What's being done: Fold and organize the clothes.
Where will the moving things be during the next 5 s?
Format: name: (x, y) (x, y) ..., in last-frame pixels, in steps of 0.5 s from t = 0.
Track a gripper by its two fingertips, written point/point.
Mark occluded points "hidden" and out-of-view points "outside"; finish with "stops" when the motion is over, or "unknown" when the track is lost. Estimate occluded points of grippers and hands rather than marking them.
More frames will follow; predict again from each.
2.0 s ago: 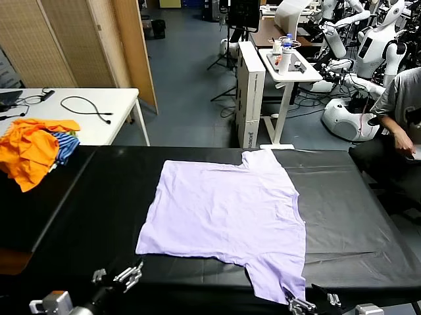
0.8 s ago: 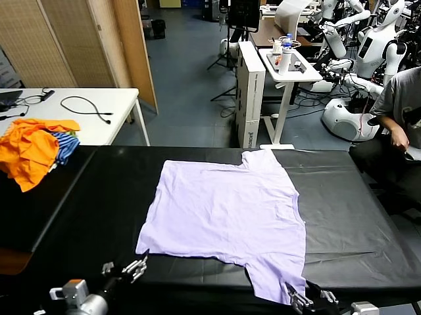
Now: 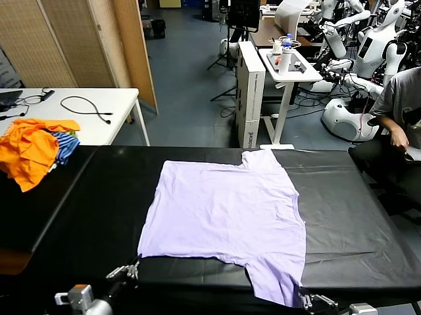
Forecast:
lavender T-shirt: (230, 219) (224, 226) (222, 216) (220, 206) (220, 204) (221, 203) (221, 203) (217, 208) (213, 214) (208, 220) (205, 223)
robot's left gripper: (141, 253)/(143, 253) (129, 255)/(131, 255) (136, 234)/(138, 233) (139, 215)/(141, 215) (141, 209)/(143, 209) (145, 207)/(147, 207) (128, 211)/(152, 210) (130, 223)/(154, 222) (138, 226)/(141, 226) (124, 247)/(127, 247) (113, 261)/(118, 260)
robot's right gripper: (296, 284)/(294, 284) (295, 275)/(292, 275) (291, 229)/(289, 229) (285, 208)/(283, 208) (281, 203)/(279, 203) (283, 204)/(280, 205) (301, 217)/(276, 222) (305, 231)/(281, 236) (289, 240)/(287, 241) (285, 252)/(283, 253) (289, 258)/(279, 261)

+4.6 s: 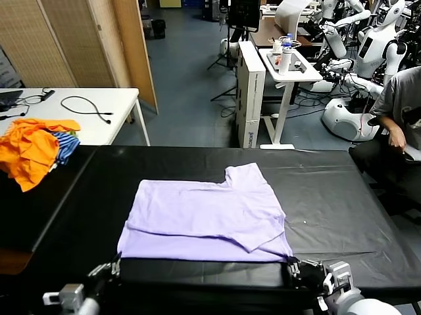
lavender T-shirt: (207, 221) (204, 224) (201, 227) (200, 227) (200, 227) (200, 227) (200, 227) (201, 227) (201, 227) (202, 227) (204, 231)
robot's left gripper: (120, 253)/(123, 252) (109, 263)/(121, 262) (93, 240)/(122, 237) (119, 192)/(142, 190) (125, 184)/(146, 181) (125, 188)/(146, 186) (126, 189)/(143, 187) (135, 188)/(139, 188) (135, 186)/(137, 186) (126, 185)/(128, 185) (136, 199)/(138, 199)
robot's right gripper: (285, 253)/(283, 254) (293, 260)/(276, 266) (299, 221)/(272, 229) (288, 180)/(265, 185) (276, 172)/(254, 176) (268, 171)/(248, 176) (262, 175)/(249, 178) (257, 179)/(255, 179) (259, 176)/(258, 176) (267, 175)/(265, 176) (278, 197)/(276, 198)

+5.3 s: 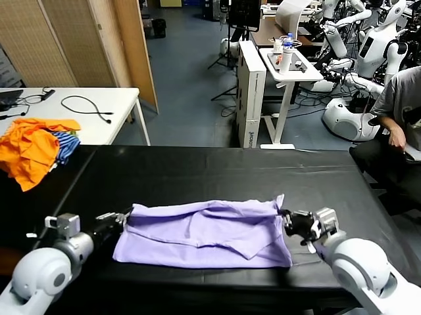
robot's left gripper: (135, 206)/(137, 207) (122, 214)/(125, 215) (122, 232)/(124, 232) (103, 228)/(125, 230) (110, 211)/(134, 210) (116, 214)/(139, 212) (129, 214)/(134, 214) (129, 210)/(131, 210) (108, 214)/(132, 213) (111, 230)/(136, 227) (121, 233)/(134, 231)
robot's right gripper: (278, 211)/(276, 212) (279, 225)/(276, 226) (278, 235)/(276, 236) (291, 219)/(268, 228) (299, 209)/(275, 210) (289, 209)/(266, 209) (275, 208)/(273, 208) (271, 208)/(267, 208) (290, 205)/(266, 207) (292, 205)/(268, 208) (293, 205)/(268, 208)

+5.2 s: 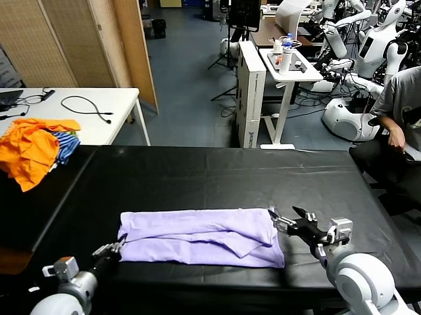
lavender T-shirt: (198, 237) (159, 234) (167, 234) (176, 234) (181, 234) stops
robot's left gripper: (127, 233)/(131, 233) (89, 220)/(93, 221) (92, 222)/(96, 222) (166, 217)/(169, 217) (202, 218)/(206, 218) (201, 221)/(222, 221) (158, 205)/(184, 204) (135, 208)/(162, 207) (135, 218)/(159, 215) (136, 227)/(159, 222) (148, 224)/(156, 223)
robot's right gripper: (293, 204)/(268, 207) (292, 208)/(267, 211) (294, 214)/(268, 216) (300, 221)/(274, 223) (299, 224)/(273, 226) (285, 221)/(259, 225) (254, 209)/(229, 218) (236, 224)/(213, 238) (249, 207)/(225, 217) (258, 199)/(233, 208) (259, 199)/(234, 208)

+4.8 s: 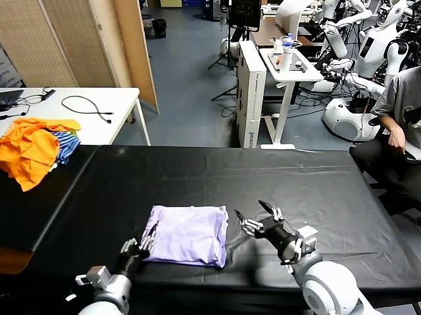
lavender T-shirt: (185, 236) (183, 235) (128, 230) (89, 224) (146, 222) (161, 228) (174, 233) (185, 236) (194, 239) stops
robot's left gripper: (142, 226)/(160, 223) (151, 223)/(153, 222) (104, 215)/(107, 215) (55, 196)/(59, 196) (163, 206)/(166, 206) (209, 223)/(228, 225) (171, 201)/(200, 204) (161, 202)/(190, 205) (157, 204)/(186, 205) (140, 210)/(168, 208) (123, 234)/(154, 235)
robot's right gripper: (259, 199)/(234, 208) (260, 199)/(235, 208) (262, 200)/(238, 208) (261, 204)/(236, 211) (265, 206)/(240, 214) (254, 216)/(230, 223) (232, 229)/(209, 233) (221, 246)/(216, 247) (234, 251)/(232, 252) (269, 221)/(242, 229) (311, 223)/(280, 228)

